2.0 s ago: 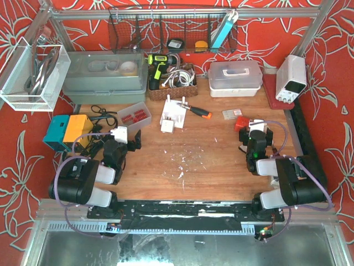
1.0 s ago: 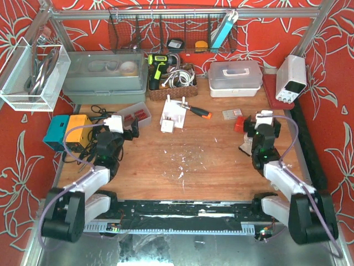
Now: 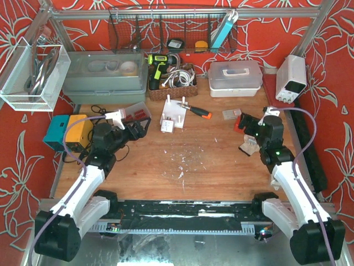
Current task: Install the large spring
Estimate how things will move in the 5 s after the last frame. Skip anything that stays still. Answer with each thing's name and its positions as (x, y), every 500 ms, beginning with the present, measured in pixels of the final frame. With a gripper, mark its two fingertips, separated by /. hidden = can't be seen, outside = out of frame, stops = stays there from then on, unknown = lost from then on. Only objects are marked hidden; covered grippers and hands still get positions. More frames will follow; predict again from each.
black and orange screwdriver: (197, 111) (197, 111) (197, 111) (197, 111) (197, 111) hidden hidden hidden (223, 136) (232, 142) (232, 143)
robot's left gripper: (137, 121)/(150, 119) (155, 134)/(169, 137) (158, 143)/(174, 149) (149, 138)/(165, 145) (147, 139)/(164, 145) stops
robot's right gripper: (242, 114)/(261, 121) (221, 121)/(239, 120) (203, 117)/(213, 108) (196, 116)/(201, 106) (189, 116)/(192, 106) (190, 113)/(192, 107) (190, 114)/(191, 109) (201, 111)/(205, 106) (219, 134)/(224, 131) (226, 137)/(232, 135) (228, 136)/(238, 131)

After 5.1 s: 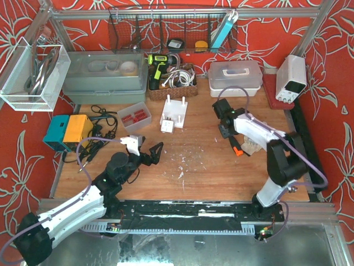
white plug adapter: (168, 126) (168, 126) (168, 126) (168, 126) hidden hidden hidden hidden hidden hidden (107, 160)
robot's left gripper: (145, 137)/(162, 143) (144, 140)/(161, 143) (156, 127)/(172, 129) (160, 128)/(175, 130) (162, 127)/(176, 129) (164, 128)/(176, 130) (153, 136)/(165, 136) (117, 150)/(126, 143) (101, 166)/(107, 155) (96, 160)/(105, 142) (114, 132)/(129, 123)
robot's right gripper: (228, 132)/(239, 127) (212, 132)/(232, 129) (215, 134)/(236, 132) (215, 133)/(236, 131) (214, 132)/(235, 130) (214, 132)/(235, 130) (214, 132)/(235, 130) (214, 132)/(235, 130) (214, 132)/(235, 130) (214, 133)/(234, 131) (202, 138)/(222, 133)

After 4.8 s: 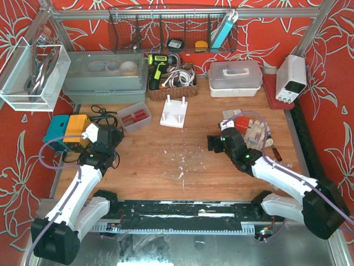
robot's left gripper: (101, 143)/(114, 129) (127, 111)/(139, 108) (133, 113)/(141, 113) (133, 117)/(142, 117) (132, 118)/(141, 118) (133, 119)/(141, 119) (133, 119)/(141, 119) (131, 122)/(141, 122) (133, 123)/(141, 123) (134, 124)/(140, 124) (130, 113)/(136, 113)

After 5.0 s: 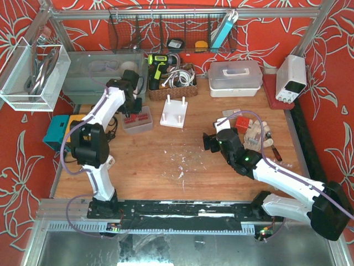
large red spring: (132, 114) (155, 107) (162, 113) (162, 114) (163, 116) stops
robot's left gripper: (130, 112)/(136, 112) (152, 103)/(158, 104) (159, 111)/(165, 112) (160, 110)/(166, 111) (160, 112)/(166, 113) (158, 112)/(168, 114) (151, 105)/(160, 106) (135, 111)/(143, 114) (128, 111)/(134, 117) (127, 112)/(132, 117) (129, 116)/(133, 121)

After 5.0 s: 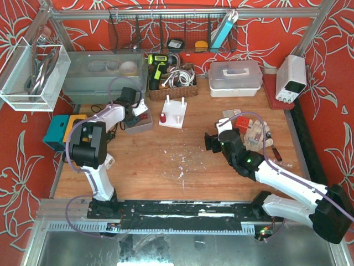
robot's left gripper: (129, 116)/(133, 121) (129, 118)/(133, 124) (130, 119)/(133, 123) (133, 119)/(135, 122) (130, 119)/(135, 125) (130, 121)/(134, 125) (130, 119)/(134, 122) (137, 109)/(142, 113) (170, 125)/(174, 131) (175, 132)/(179, 138) (176, 133)/(180, 139)
robot's right gripper: (206, 133)/(227, 128) (206, 133)/(227, 128) (206, 133)/(227, 127) (206, 133)/(228, 127) (207, 132)/(228, 127) (207, 132)/(228, 127) (207, 132)/(228, 127) (208, 132)/(230, 127) (205, 124)/(219, 120) (180, 136)/(190, 131) (171, 135)/(181, 130)

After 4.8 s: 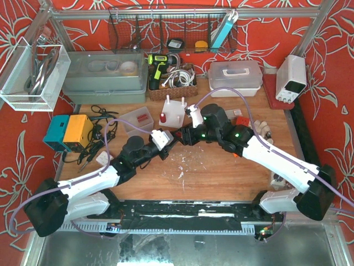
large red spring: (178, 134) (178, 134) (178, 132) (179, 131) hidden hidden hidden hidden hidden hidden (181, 100)
robot's left gripper: (176, 133)/(180, 138) (176, 133)/(180, 138) (176, 132)/(180, 138) (163, 123)/(180, 138) (147, 132)/(167, 138) (143, 135)/(162, 140) (144, 135)/(163, 141) (143, 134)/(163, 140) (143, 134)/(163, 140) (143, 134)/(163, 140) (132, 122)/(152, 120)
robot's right gripper: (172, 134)/(182, 130) (172, 135)/(183, 131) (174, 134)/(179, 132) (180, 122)/(186, 119) (182, 103)/(187, 101) (180, 95)/(185, 94) (180, 95)/(185, 94) (179, 94)/(185, 92) (179, 95)/(184, 93) (176, 92)/(187, 89) (187, 107)/(206, 103)

